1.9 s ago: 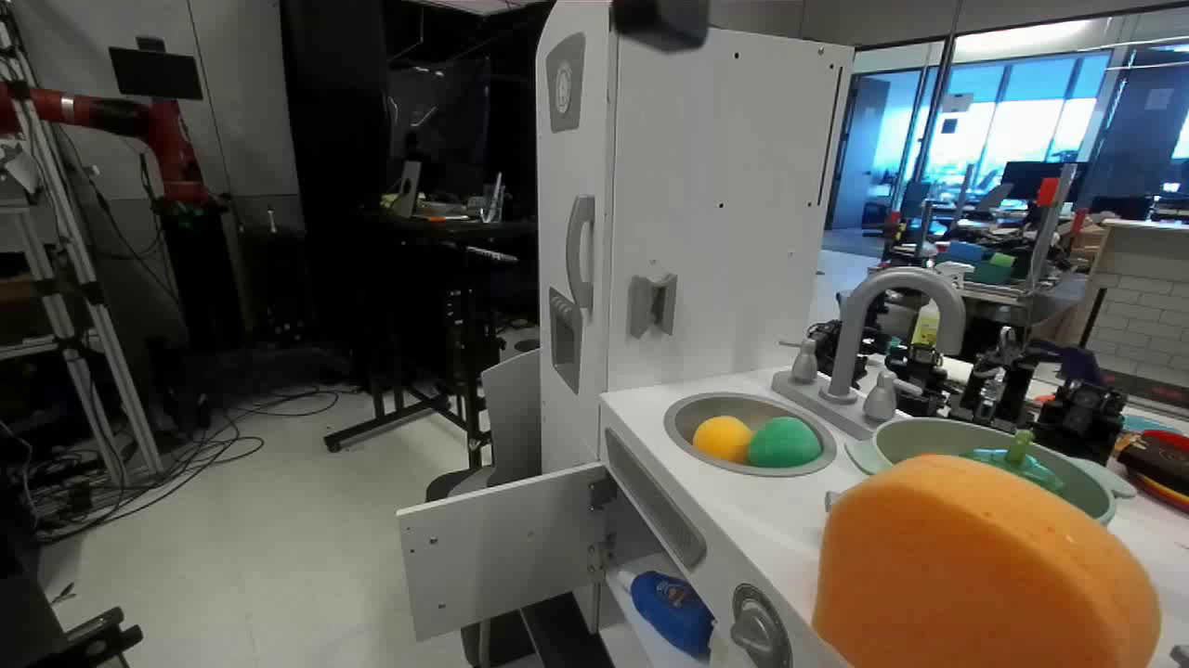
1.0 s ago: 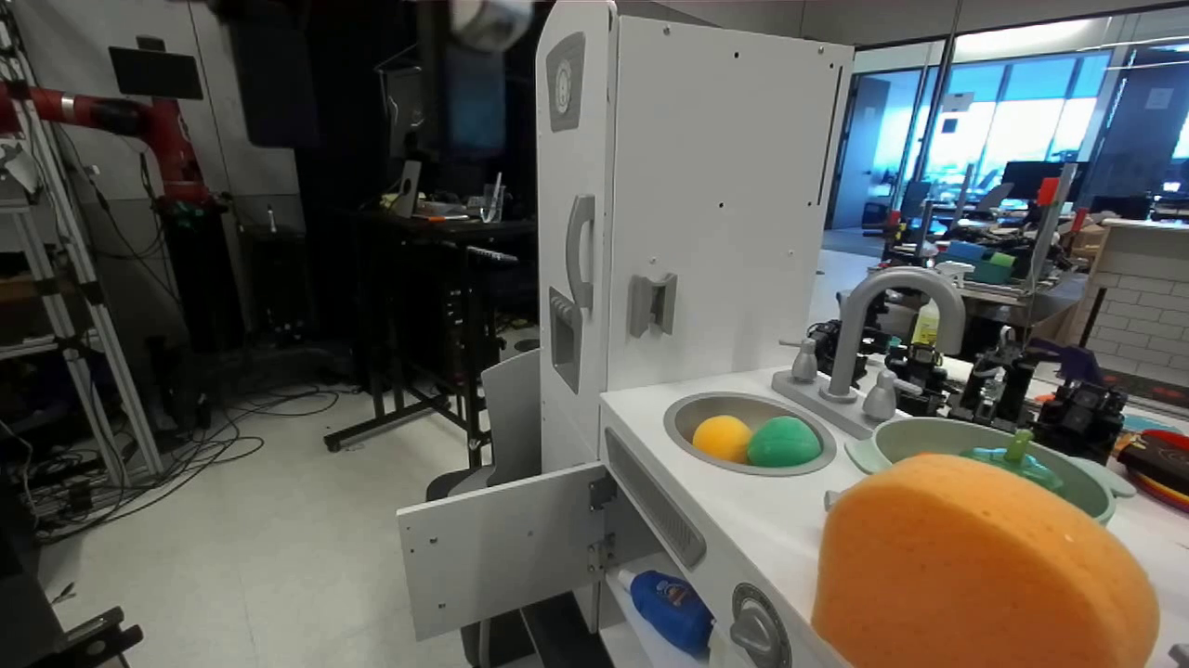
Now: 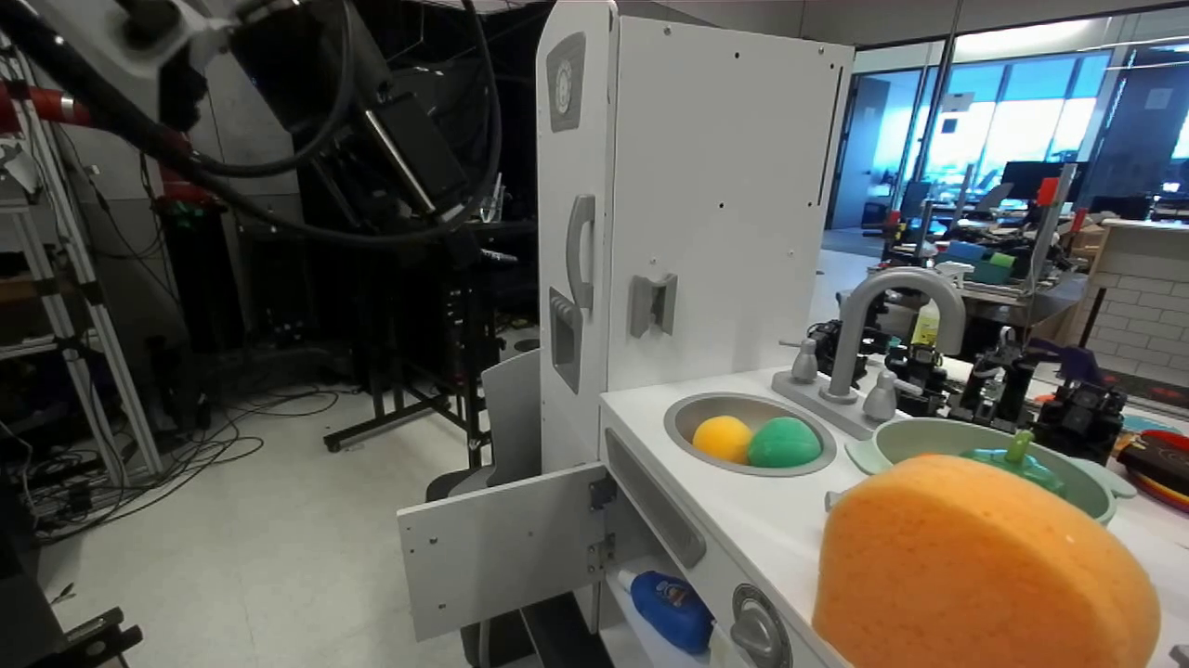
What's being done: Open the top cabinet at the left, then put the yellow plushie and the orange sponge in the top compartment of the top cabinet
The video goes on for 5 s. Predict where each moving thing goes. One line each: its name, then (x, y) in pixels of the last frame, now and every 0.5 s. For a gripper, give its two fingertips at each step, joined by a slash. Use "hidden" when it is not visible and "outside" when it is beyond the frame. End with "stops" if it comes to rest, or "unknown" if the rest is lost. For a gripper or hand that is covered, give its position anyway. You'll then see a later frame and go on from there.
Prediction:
white arched cabinet door: (572, 200) (572, 200) (572, 200) (576, 200) (579, 199) (578, 199) (562, 203) (545, 206) (526, 211) (504, 215) (479, 212)
gripper: (469, 260)/(420, 262) (525, 301)/(491, 295) (555, 308)/(527, 299) (584, 303)/(556, 296) (595, 298)/(567, 293) (597, 296)/(571, 292) (597, 295)/(586, 294) (566, 297)/(560, 296) (508, 294)/(502, 294) (410, 185)/(394, 198) (334, 56)/(299, 87)

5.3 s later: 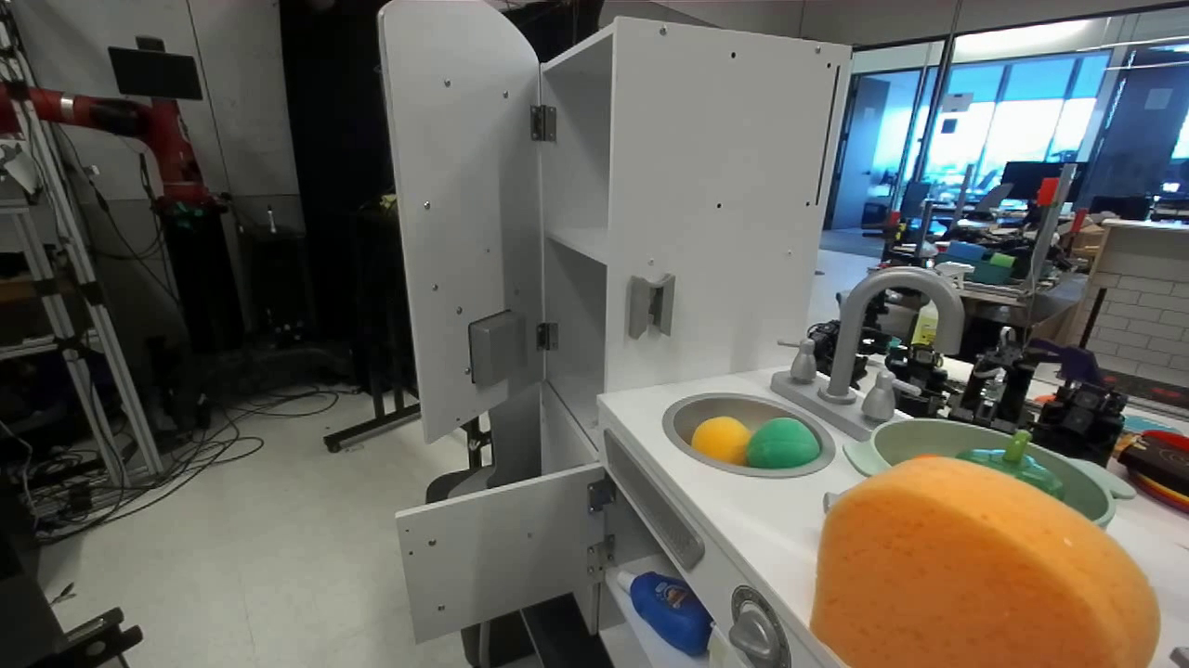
gripper: outside/(332, 8) outside/(507, 23) (688, 332)/(565, 335) (645, 550)/(558, 498) (697, 503)/(625, 451) (677, 493)/(621, 448) (686, 485)/(632, 447) (725, 406)/(668, 379) (734, 447)/(677, 418) (758, 440)/(697, 412) (800, 457)/(732, 426)

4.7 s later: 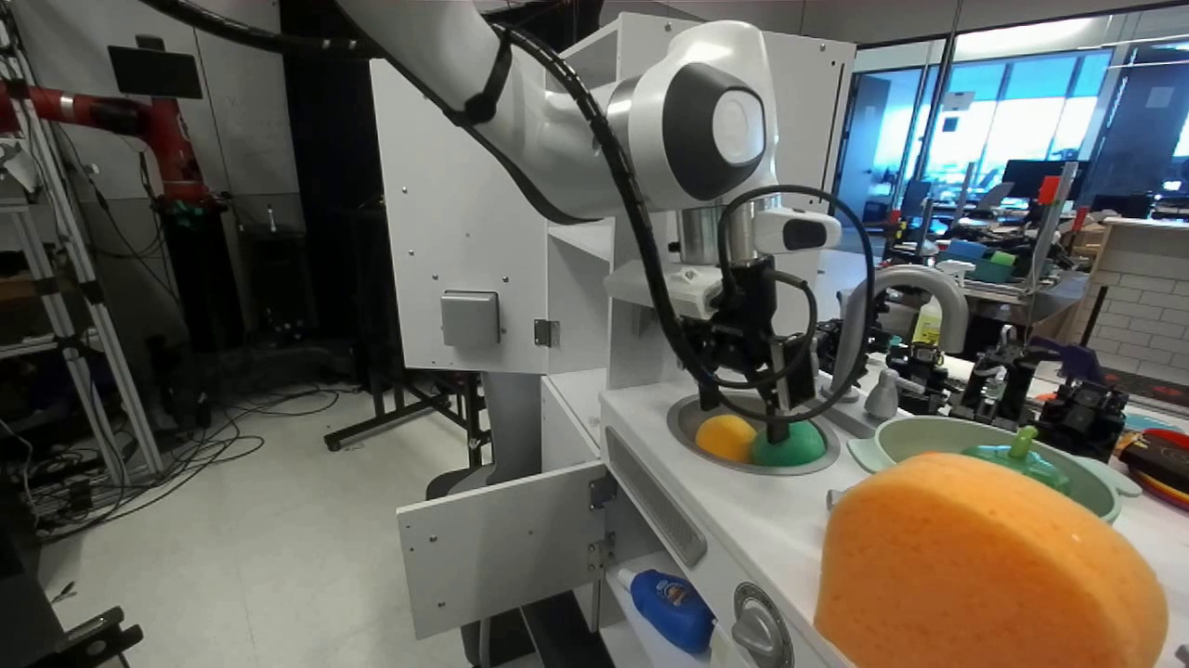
yellow plushie: (725, 440) (725, 441) (725, 438) (728, 434) (730, 431) (731, 427) (732, 424) (732, 408) (719, 338) (689, 248) (540, 163)
green plushie: (788, 445) (786, 447) (786, 445) (786, 444) (781, 445) (769, 450) (757, 455) (742, 456) stops
gripper: (781, 440)/(716, 411) (797, 455)/(730, 425) (778, 435)/(714, 409) (757, 449)/(694, 423) (757, 453)/(695, 427) (756, 461)/(696, 435) (736, 445)/(710, 434) (734, 434)/(733, 433) (734, 364)/(734, 364) (709, 281)/(709, 281) (579, 195)/(579, 195)

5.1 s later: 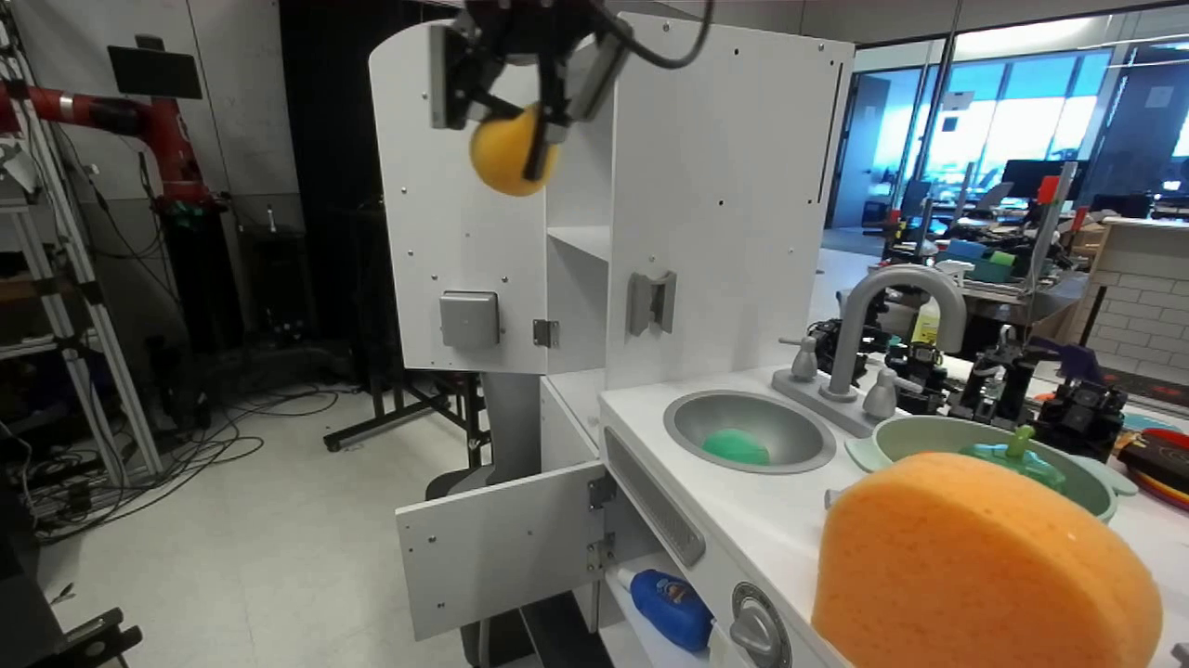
yellow plushie: (513, 152) (370, 175) (398, 232) (487, 250) (525, 236) (550, 215) (581, 210) hidden hidden hidden hidden
gripper: (545, 186)/(545, 186) (370, 193)/(370, 193) (411, 254)/(411, 254) (508, 267)/(508, 267) (555, 247)/(555, 247) (569, 221)/(569, 221) (598, 212)/(595, 214) (623, 212)/(597, 229) (609, 202)/(566, 227) (561, 175)/(505, 195) (578, 103)/(495, 124)

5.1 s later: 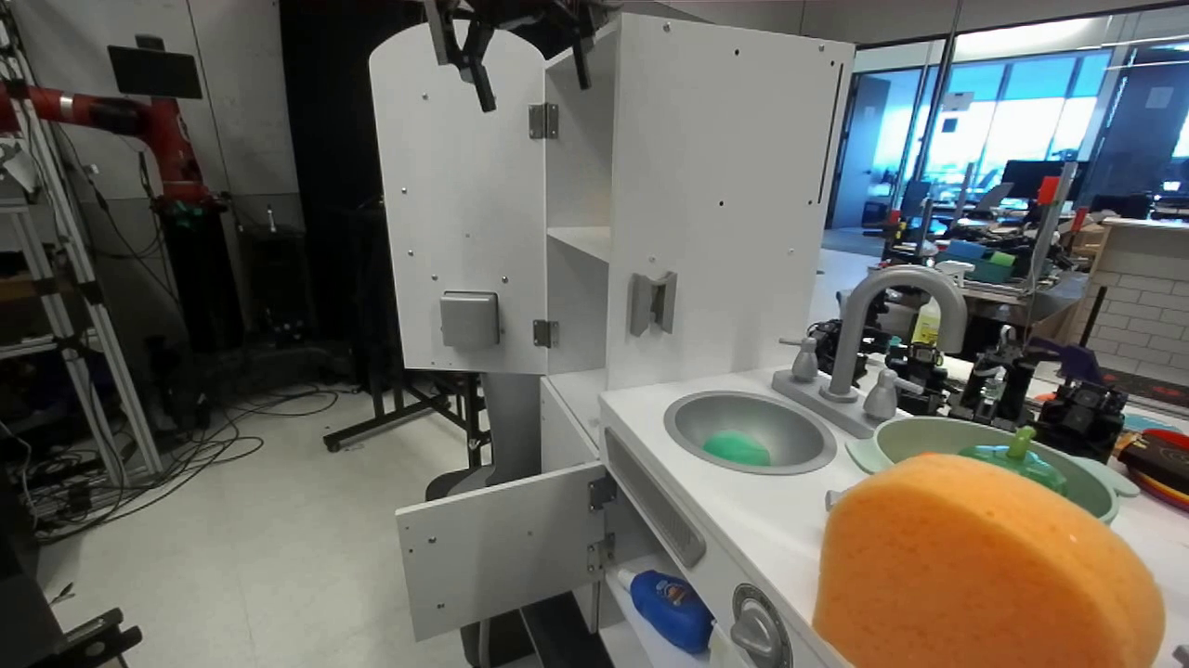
orange sponge: (987, 583) (987, 583) (987, 583) (987, 583) (987, 583) (988, 583) (996, 584) (1004, 585) (1011, 590) (1018, 596) (1019, 596)
gripper: (592, 76)/(498, 99) (675, 55)/(514, 97) (653, 445)/(507, 419) (758, 506)/(618, 473) (946, 413)/(755, 401) (960, 455)/(770, 443) (939, 428)/(777, 432) (956, 373)/(792, 390) (993, 367)/(820, 389) (990, 425)/(828, 449) (1030, 464)/(867, 493)

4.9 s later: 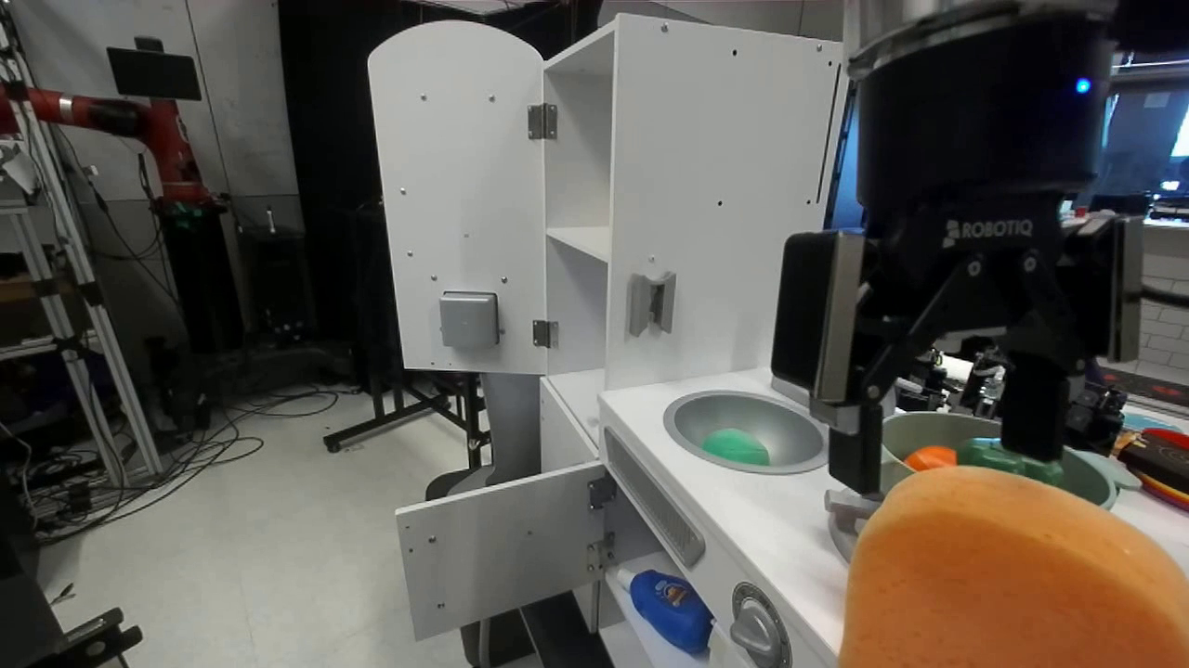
orange sponge: (1018, 596) (1025, 599) (1029, 597) (1025, 596) (1020, 596) (1019, 598) (1018, 599) (843, 492) (606, 345) (420, 172) (402, 156)
gripper: (1025, 455)/(863, 484) (1057, 518)/(889, 549) (1080, 509)/(912, 541) (1086, 477)/(923, 511) (1081, 483)/(921, 517) (1063, 525)/(907, 558) (1030, 559)/(942, 579) (924, 532)/(904, 536) (621, 319)/(607, 318) (418, 137)/(406, 136) (348, 102)/(338, 103)

